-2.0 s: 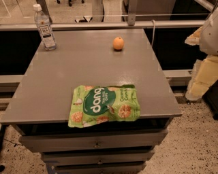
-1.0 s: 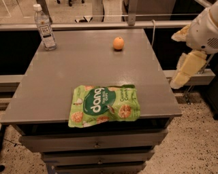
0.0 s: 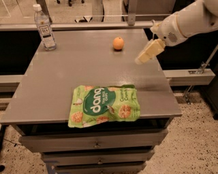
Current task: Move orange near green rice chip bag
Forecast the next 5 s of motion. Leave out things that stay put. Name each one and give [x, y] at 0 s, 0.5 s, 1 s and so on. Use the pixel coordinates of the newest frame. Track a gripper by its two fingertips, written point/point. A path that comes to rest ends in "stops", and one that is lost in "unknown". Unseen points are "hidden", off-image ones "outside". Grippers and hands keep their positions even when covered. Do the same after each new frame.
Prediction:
orange: [118, 43] [118, 43] [118, 43] [118, 43] [118, 43] [118, 43] [118, 43] [119, 43] [120, 45] [120, 48] [117, 57]
robot gripper with yellow fingers: [137, 62]/[151, 29] [135, 60]/[149, 28] [133, 58]/[147, 26] [119, 55]/[135, 26] [109, 54]/[126, 28] [109, 54]/[125, 31] [109, 51]/[124, 32] [112, 47]/[118, 38] [115, 46]/[118, 40] [115, 49]/[117, 43] [113, 59]/[115, 51]

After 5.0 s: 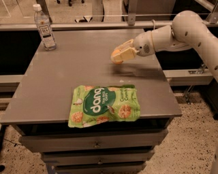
orange: [117, 57] [119, 57] [122, 59] [131, 63] [140, 68] [149, 72] [153, 79] [151, 82] [150, 82] stops
robot gripper with yellow fingers: [113, 59]/[115, 51] [115, 60]/[117, 51] [118, 62]/[119, 53] [127, 65]/[128, 56] [137, 70]/[136, 61] [146, 76]/[144, 65] [151, 83]/[148, 72] [150, 86]/[145, 75] [149, 87]/[144, 75] [148, 87]/[143, 76] [150, 91]/[141, 72]

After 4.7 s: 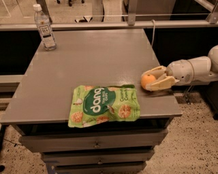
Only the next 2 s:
robot gripper with yellow fingers: [147, 88]/[143, 76] [151, 92]/[139, 71] [154, 97]/[136, 65] [167, 91]/[150, 54] [186, 84]/[171, 43]

